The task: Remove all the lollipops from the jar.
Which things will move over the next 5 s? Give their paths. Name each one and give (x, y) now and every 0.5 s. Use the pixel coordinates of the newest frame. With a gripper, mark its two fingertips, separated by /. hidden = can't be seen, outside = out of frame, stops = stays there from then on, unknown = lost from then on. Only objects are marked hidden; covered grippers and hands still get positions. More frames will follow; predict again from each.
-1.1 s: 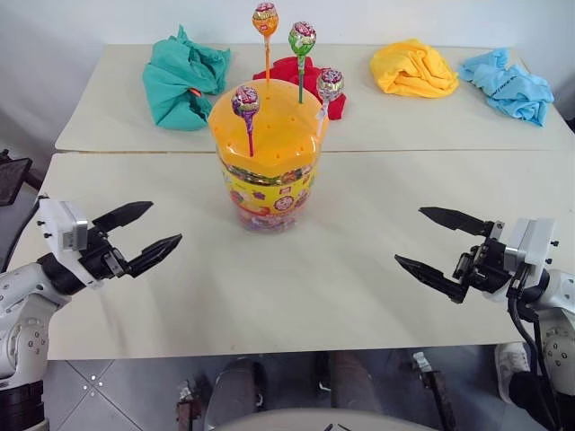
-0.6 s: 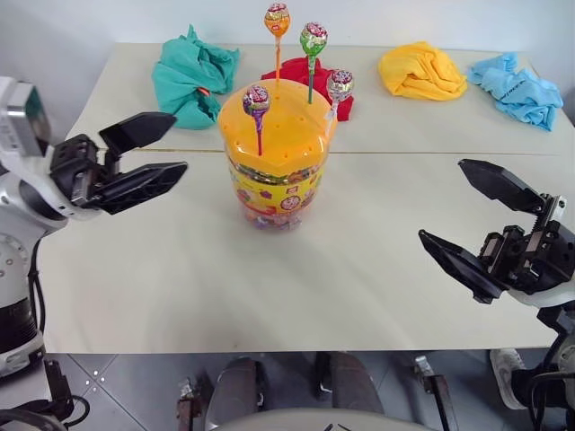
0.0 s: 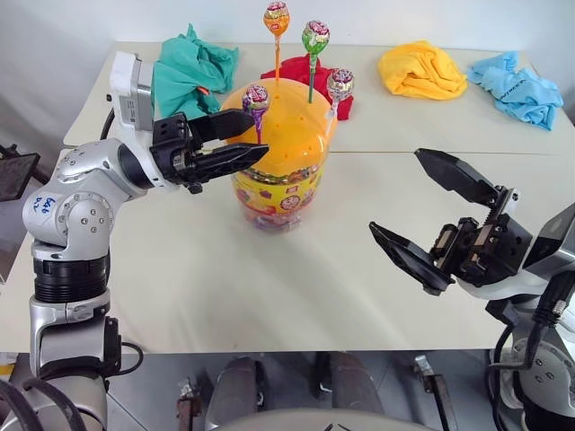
purple lollipop: (257, 114) (222, 158) (179, 212) (136, 267) hidden hidden hidden (125, 273) (134, 267) (123, 275) (123, 275)
orange lollipop: (277, 39) (276, 38) (275, 38) (274, 38) (274, 36) (270, 33) (201, 26) (141, 123) (158, 281) (168, 295) (160, 291)
silver lollipop with white stick: (338, 99) (338, 99) (338, 99) (338, 99) (339, 97) (337, 95) (326, 94) (325, 95) (341, 98) (324, 97) (324, 97)
green lollipop: (313, 55) (315, 53) (313, 54) (312, 54) (313, 53) (311, 52) (301, 51) (299, 52) (315, 52) (296, 51) (296, 51)
left gripper: (254, 118)/(269, 147) (217, 159)/(231, 177) (166, 207)/(183, 220) (116, 254)/(136, 264) (166, 166)/(185, 178) (241, 77)/(254, 86) (209, 36)/(217, 41) (145, 126)/(154, 132) (147, 271)/(161, 281) (122, 168)/(136, 198) (135, 154)/(146, 190)
right gripper: (415, 151)/(369, 224) (404, 159)/(367, 227) (386, 178)/(362, 243) (368, 198)/(358, 260) (421, 151)/(390, 209) (475, 115)/(425, 170) (427, 134)/(389, 208) (357, 182)/(346, 265) (355, 209)/(351, 273) (362, 66)/(328, 122) (327, 99)/(301, 119)

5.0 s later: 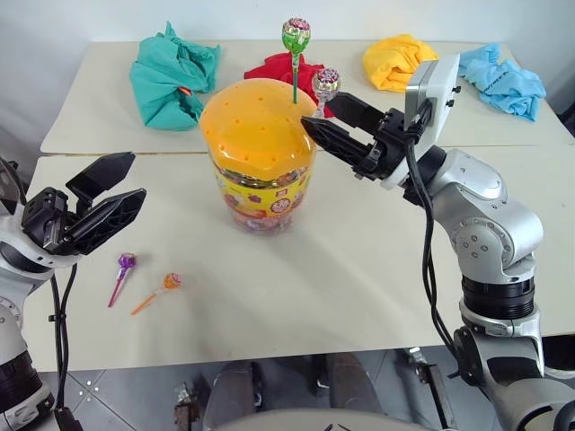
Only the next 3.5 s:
silver lollipop with white stick: (324, 97) (402, 27) (436, 228) (425, 244) (417, 258) (414, 263) stops
green lollipop: (296, 51) (301, 56) (287, 53) (287, 53) (287, 53) (326, 63) (422, 87) (473, 131)
left gripper: (135, 154)/(146, 190) (138, 151)/(148, 189) (176, 207)/(181, 256) (159, 188)/(169, 231) (135, 169)/(150, 203) (133, 158)/(150, 194) (146, 146)/(160, 193) (168, 159)/(178, 213)
right gripper: (327, 99)/(301, 119) (375, 48)/(365, 54) (438, 230)/(434, 236) (383, 170)/(370, 187) (321, 90)/(298, 121) (324, 75)/(301, 99) (406, 107)/(395, 117) (454, 143)/(449, 148)

